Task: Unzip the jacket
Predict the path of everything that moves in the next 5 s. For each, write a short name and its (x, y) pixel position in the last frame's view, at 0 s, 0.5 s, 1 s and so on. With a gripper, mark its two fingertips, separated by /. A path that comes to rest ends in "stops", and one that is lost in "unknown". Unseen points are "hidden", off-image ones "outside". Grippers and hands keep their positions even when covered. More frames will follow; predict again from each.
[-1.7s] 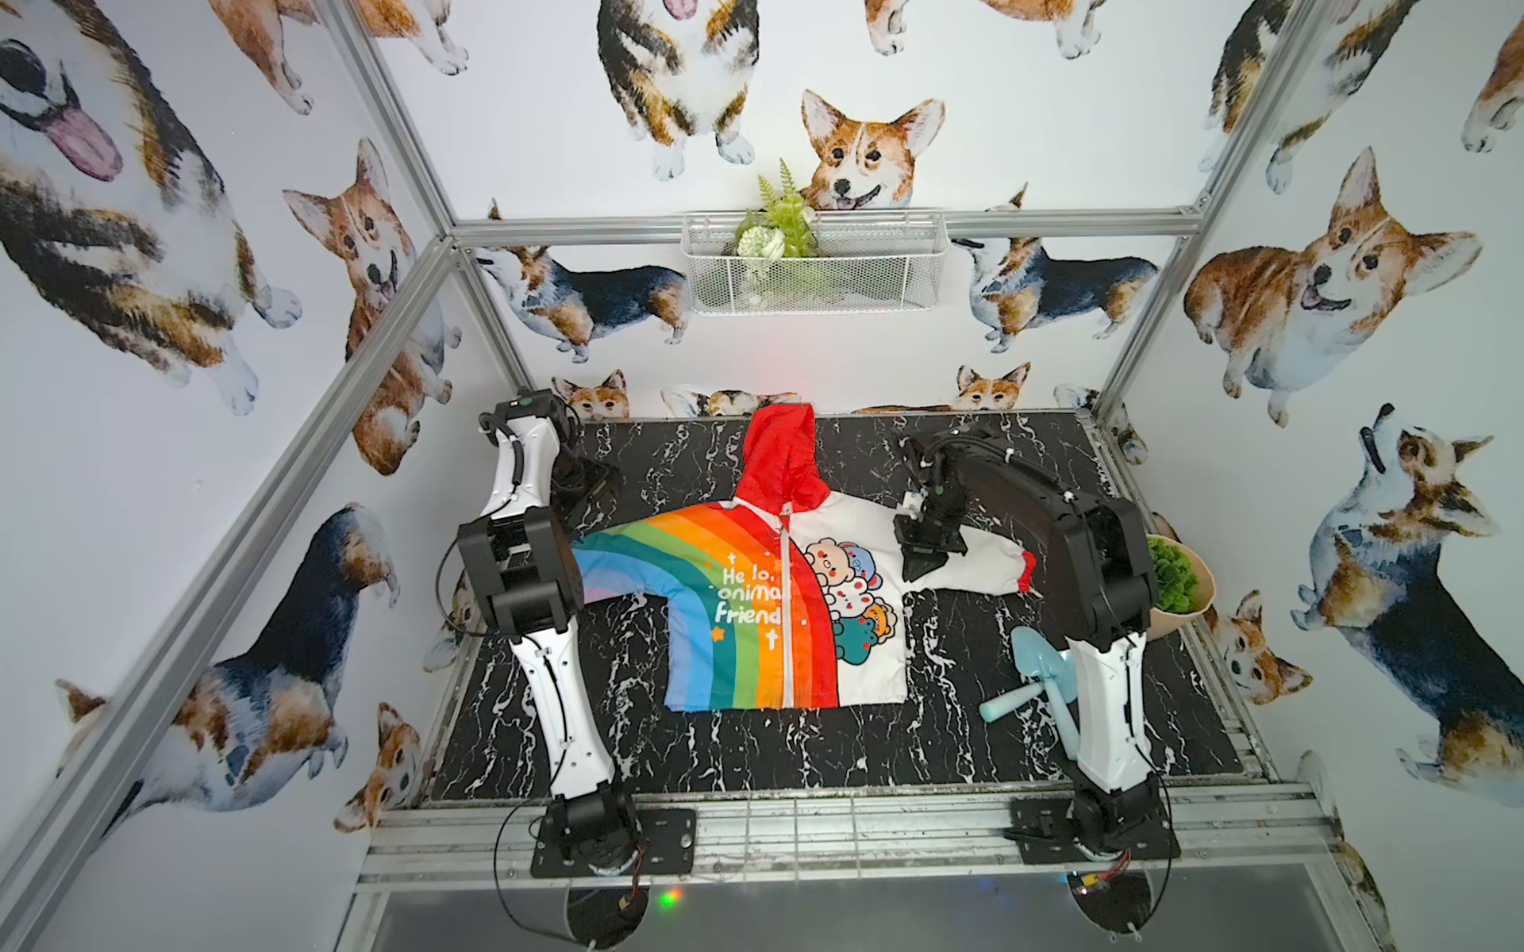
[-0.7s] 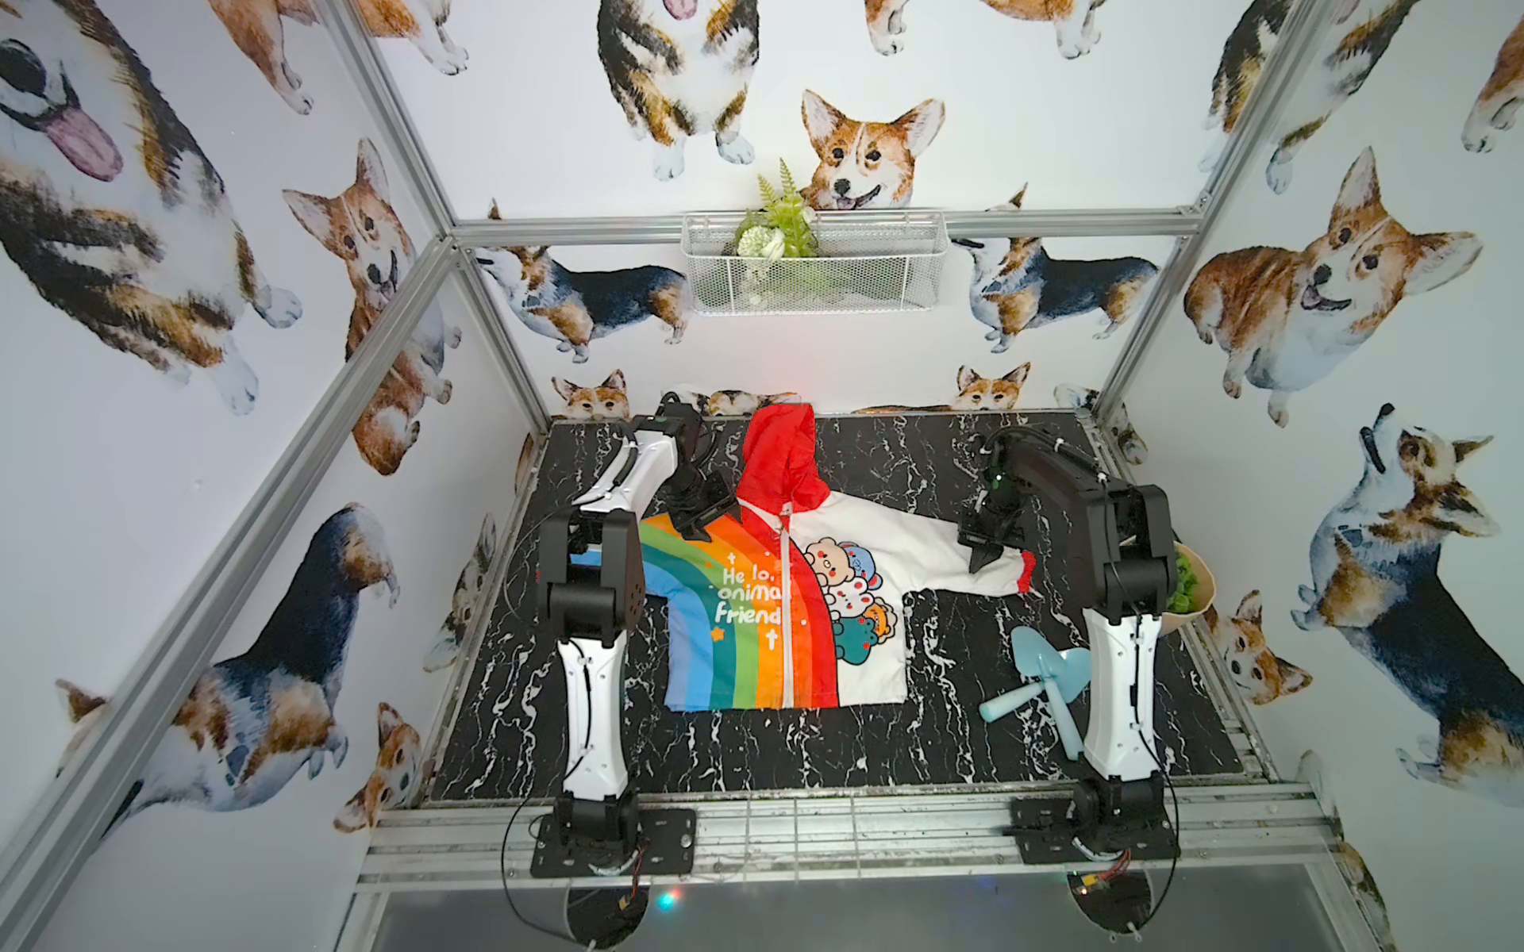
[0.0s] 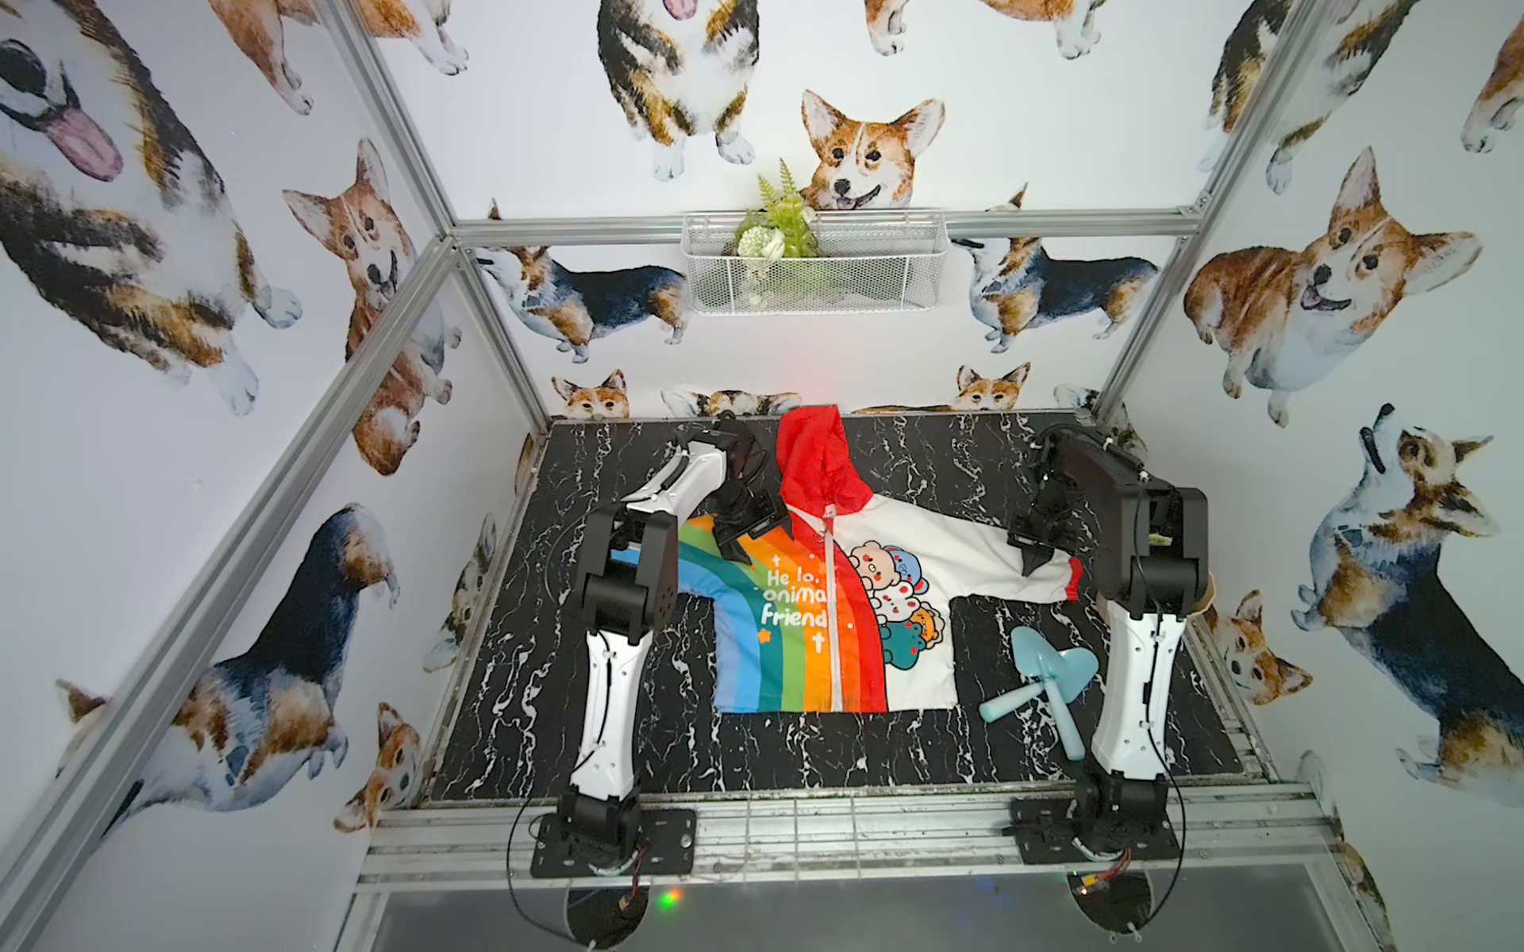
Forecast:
robot's left gripper: (752, 561)/(792, 537) (728, 556)/(779, 531) (710, 654)/(760, 628) (710, 684)/(747, 664) (721, 646)/(755, 630) (772, 509)/(805, 498) (807, 511)/(834, 496) (811, 518)/(832, 505) (798, 530)/(826, 517) (797, 537)/(821, 530) (799, 540)/(806, 538)
robot's right gripper: (1022, 572)/(1024, 572) (970, 532)/(989, 538) (931, 647)/(946, 650) (922, 657)/(927, 657) (937, 633)/(941, 634) (895, 549)/(904, 551) (846, 525)/(851, 528) (835, 526)/(839, 529) (838, 535)/(841, 538) stops

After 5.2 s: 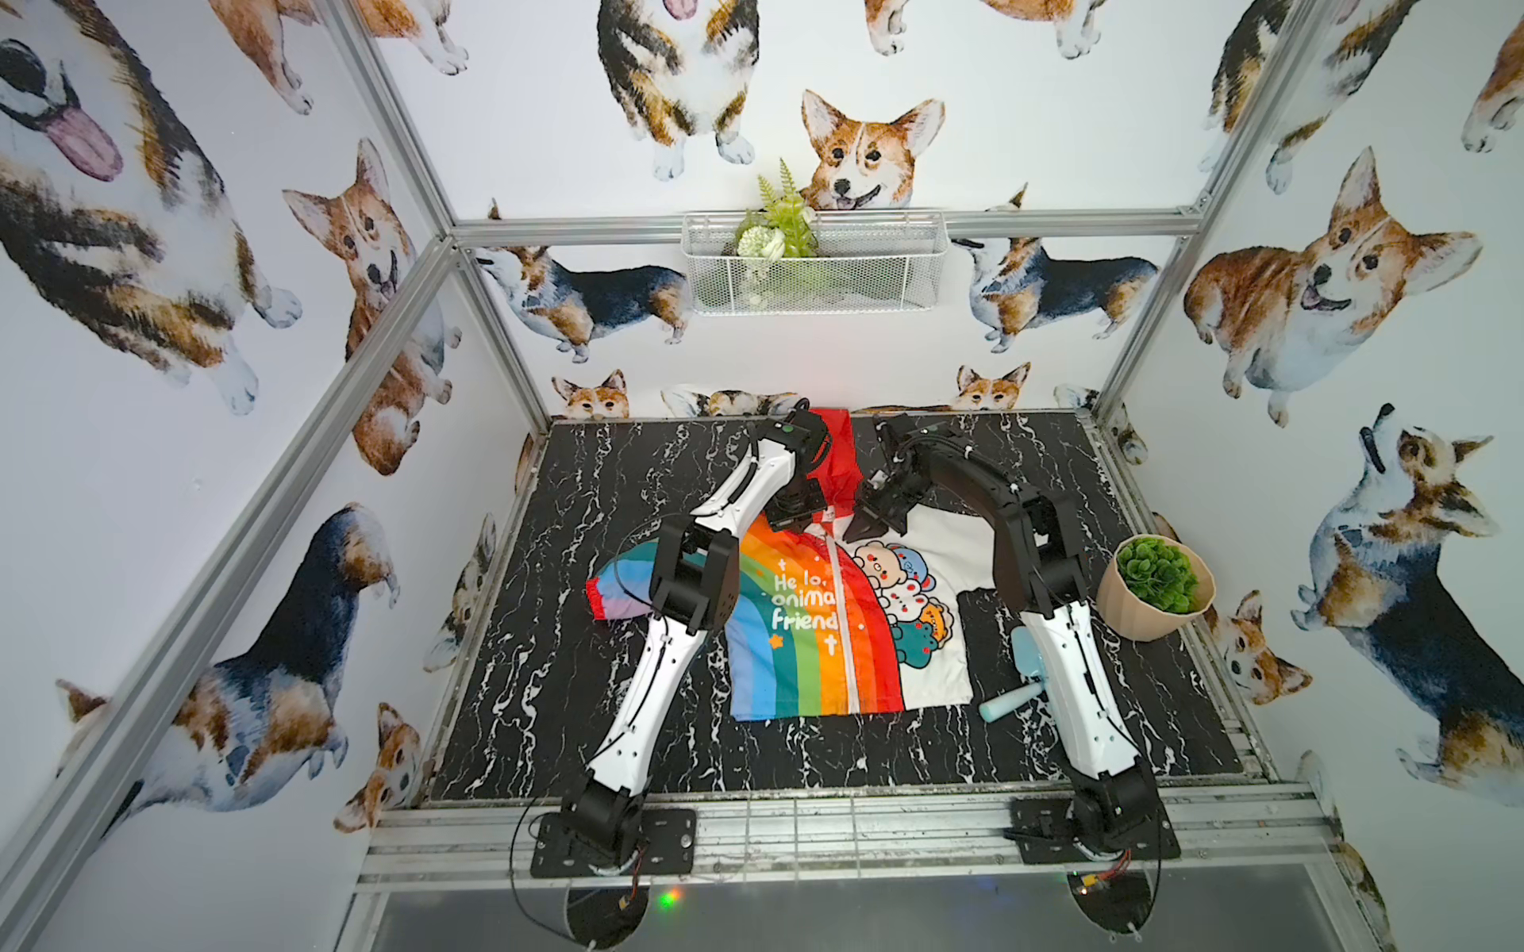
robot's left gripper: (800, 540)/(800, 540) (797, 538)/(822, 530) (795, 540)/(819, 536) (803, 541)/(809, 540) (822, 538)/(824, 538) stops
robot's right gripper: (843, 538)/(846, 540) (848, 532)/(850, 534) (868, 540)/(870, 541) (874, 540)/(875, 541) (848, 525)/(850, 526) (844, 537)/(846, 538) stops

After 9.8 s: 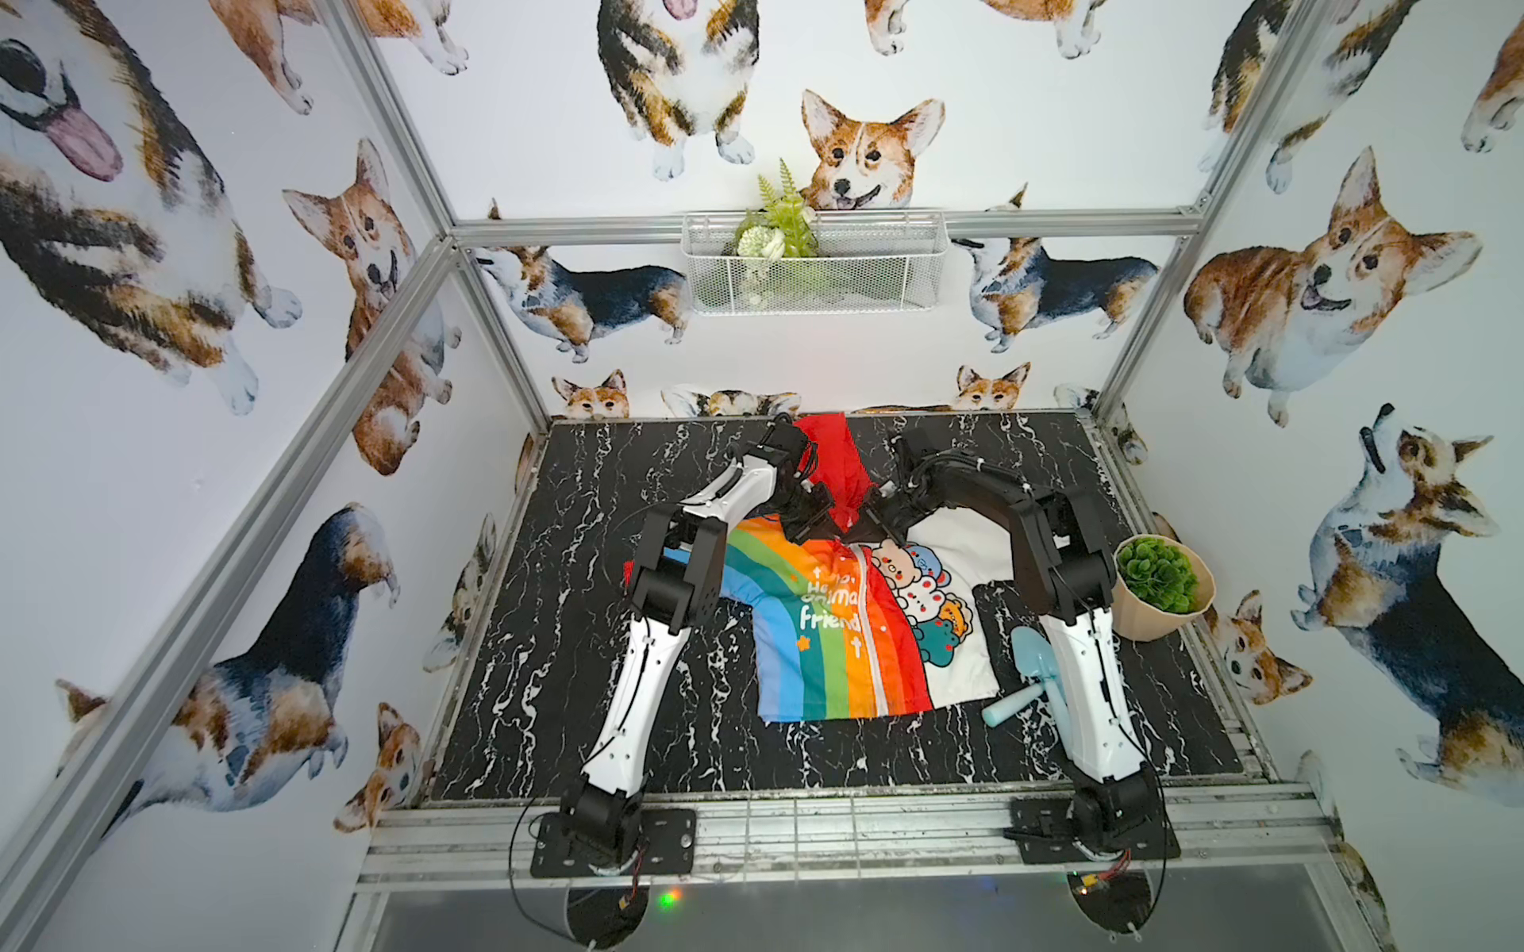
robot's right gripper: (844, 539)/(844, 539) (849, 534)/(851, 536) (846, 545)/(856, 556) (840, 542)/(850, 555) (841, 542)/(845, 549) (846, 536)/(850, 543) (860, 539)/(861, 539) (862, 541)/(862, 541) (864, 558)/(864, 558) (866, 566)/(866, 566) (863, 573)/(864, 573)

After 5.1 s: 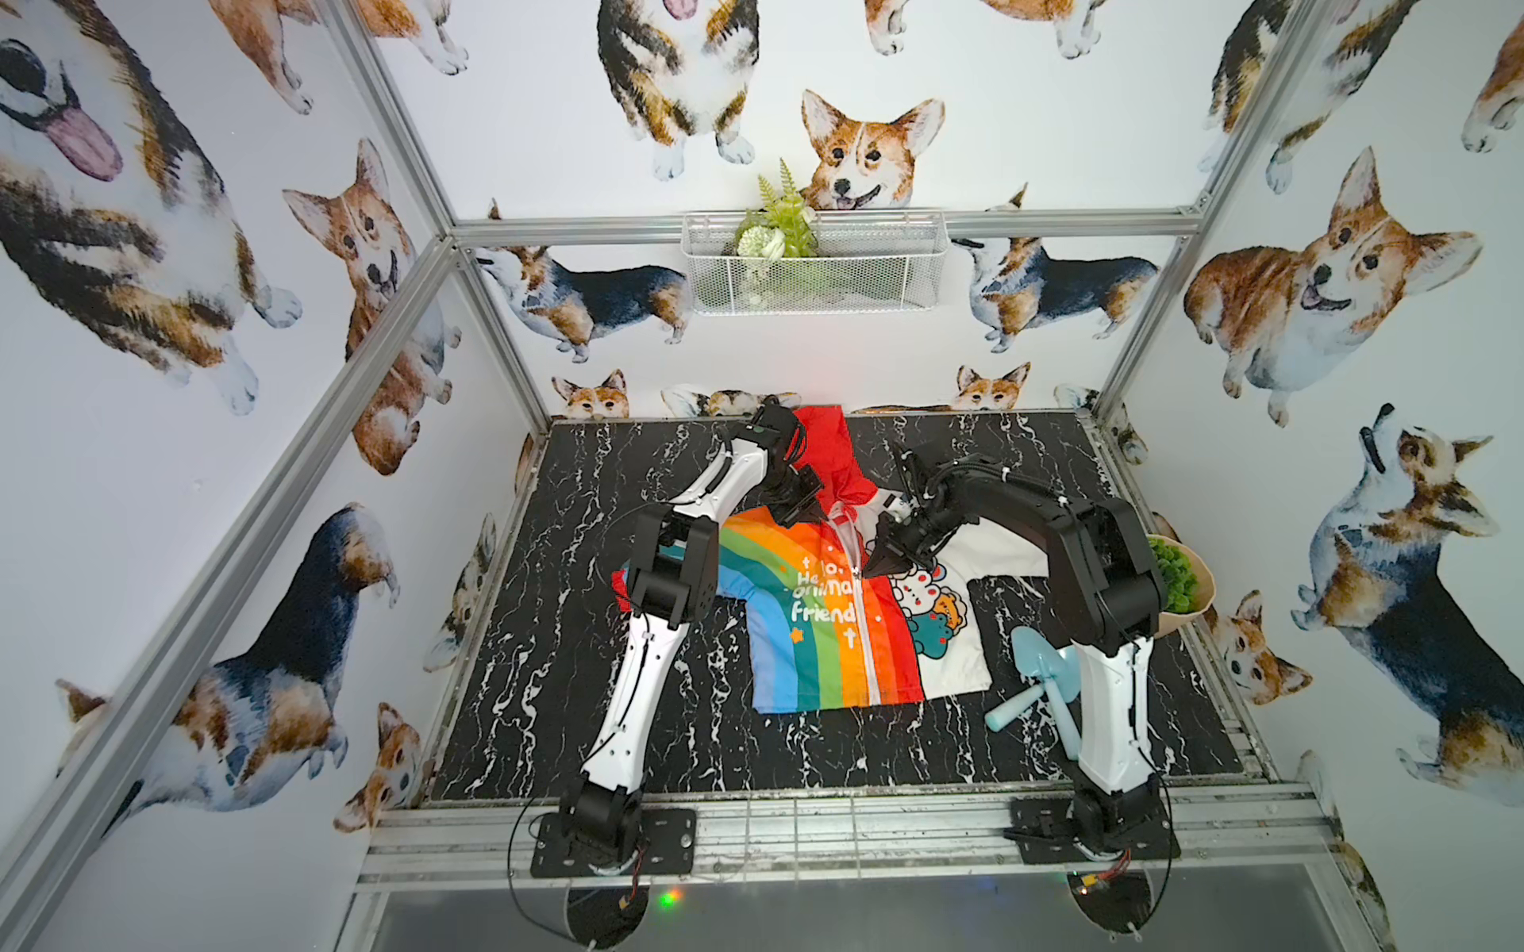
robot's left gripper: (824, 520)/(826, 519) (820, 513)/(821, 512) (820, 511)/(821, 510) (820, 508)/(821, 507) (821, 509)/(822, 508) (820, 509)/(822, 508) (820, 510)/(821, 509) (820, 511)/(821, 510) (817, 513)/(823, 508) (793, 491)/(832, 456) (750, 559)/(799, 545)
robot's right gripper: (864, 575)/(864, 575) (866, 592)/(867, 592) (874, 604)/(874, 604) (880, 613)/(880, 613) (886, 640)/(886, 640) (884, 658)/(885, 658) (894, 677)/(894, 677) (901, 691)/(901, 691) (904, 694)/(905, 694) (900, 639)/(924, 644) (964, 619)/(990, 628)

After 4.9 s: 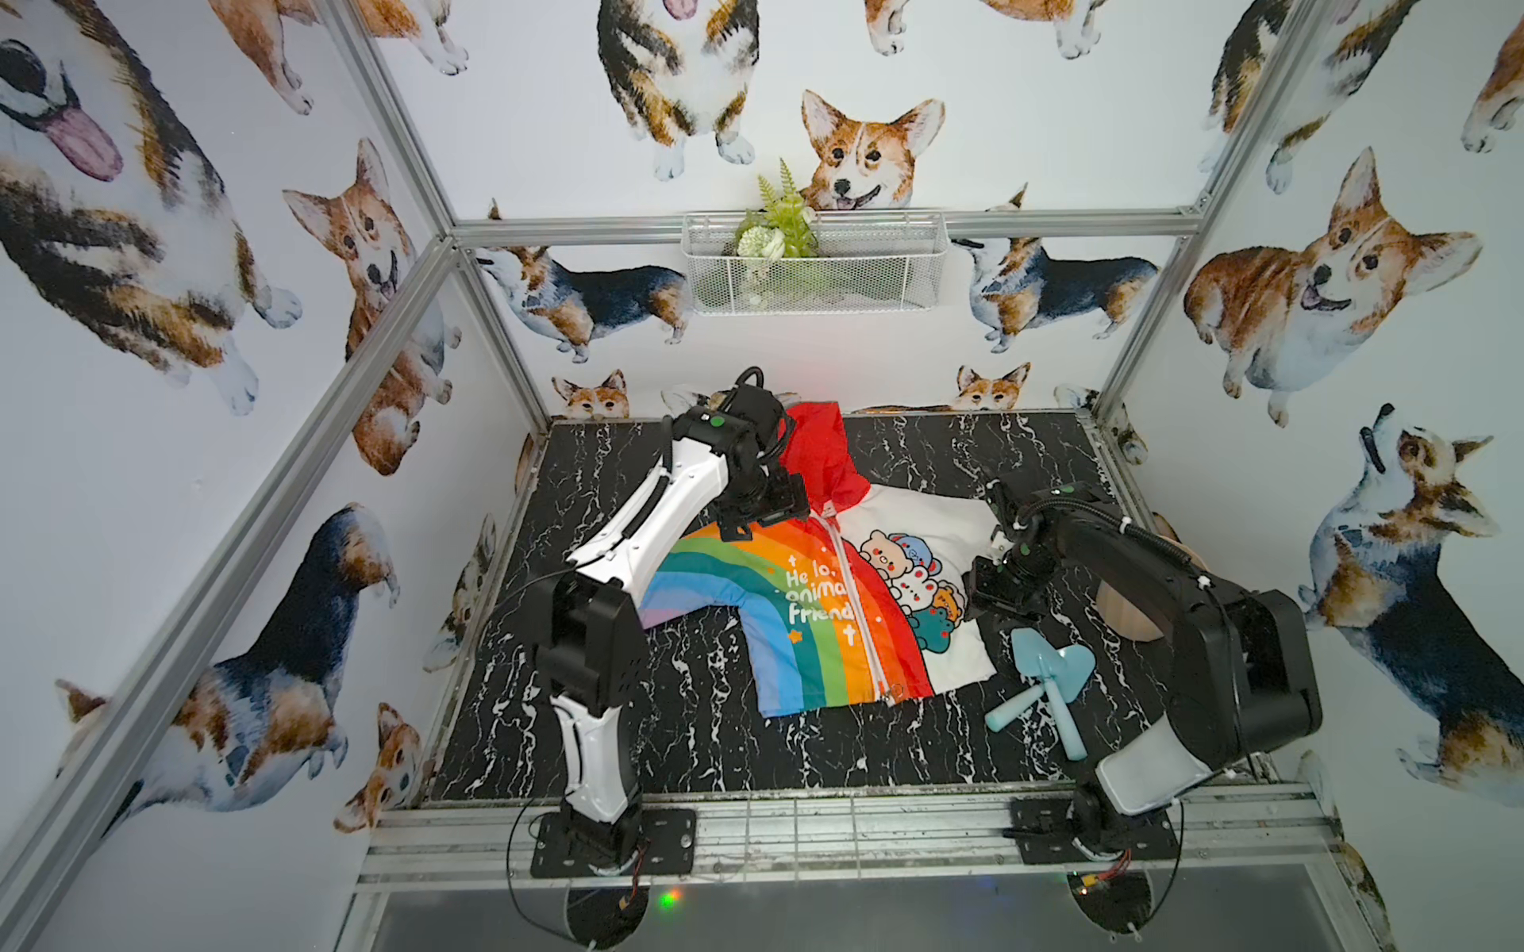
robot's left gripper: (753, 537)/(803, 520) (741, 670)/(783, 656) (755, 709)/(780, 698) (761, 707)/(762, 706) (749, 703)/(750, 703) (706, 695)/(749, 674) (603, 606)/(638, 571) (579, 590)/(600, 572) (588, 606)/(604, 593) (592, 592)/(592, 592) (567, 590)/(567, 590)
robot's right gripper: (965, 617)/(991, 626) (973, 635)/(1001, 643) (975, 640)/(1002, 648) (969, 643)/(1004, 651) (977, 663)/(977, 663) (944, 658)/(974, 663) (984, 565)/(1018, 571) (991, 555)/(1024, 561) (1006, 550)/(1039, 557) (1034, 549)/(1069, 555) (1036, 551)/(1071, 554)

